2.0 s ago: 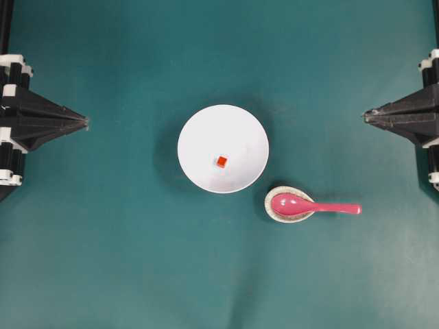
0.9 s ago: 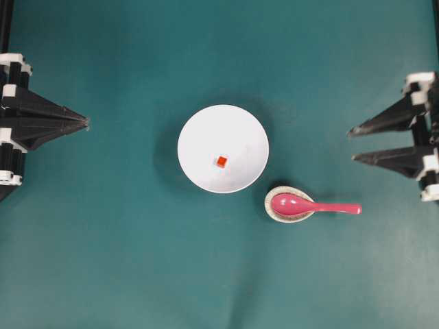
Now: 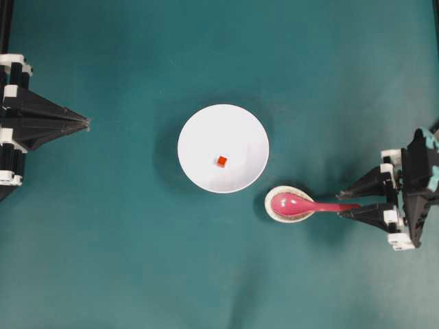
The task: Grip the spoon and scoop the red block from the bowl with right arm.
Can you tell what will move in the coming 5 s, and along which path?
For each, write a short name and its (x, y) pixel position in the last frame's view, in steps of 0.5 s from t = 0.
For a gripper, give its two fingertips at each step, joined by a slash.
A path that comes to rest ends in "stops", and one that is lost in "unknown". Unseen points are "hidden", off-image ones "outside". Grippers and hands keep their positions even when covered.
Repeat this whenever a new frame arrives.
pink spoon: (313, 206) (313, 206) (313, 206) (313, 206) (312, 205) (310, 203) (298, 189) (273, 160) (247, 131) (245, 157) (251, 159)
robot's right gripper: (344, 223)/(343, 189) (339, 221)/(341, 188) (337, 226)/(338, 192) (337, 225)/(338, 191) (338, 222)/(339, 189) (338, 218)/(338, 193) (335, 216)/(335, 190) (319, 177)/(316, 148) (287, 120)/(290, 99) (269, 160)/(274, 139) (270, 168)/(275, 145)

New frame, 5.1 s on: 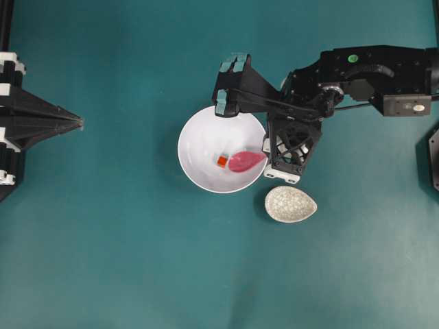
pink spoon: (252, 159) (250, 157) (237, 156) (234, 155) (237, 153) (236, 149) (235, 144) (240, 142) (243, 135) (240, 123) (241, 123)
small red block: (222, 162) (221, 162) (211, 152) (211, 147) (213, 146) (213, 144) (212, 143) (217, 141) (220, 133) (218, 121) (219, 121)
robot's right gripper: (270, 167)/(275, 143) (269, 165)/(274, 142) (254, 165)/(258, 142) (256, 164)/(261, 142) (260, 158)/(265, 136) (247, 153)/(252, 131) (245, 152)/(250, 130) (266, 160)/(270, 137) (275, 151)/(278, 126) (277, 140)/(280, 113) (279, 141)/(281, 113)

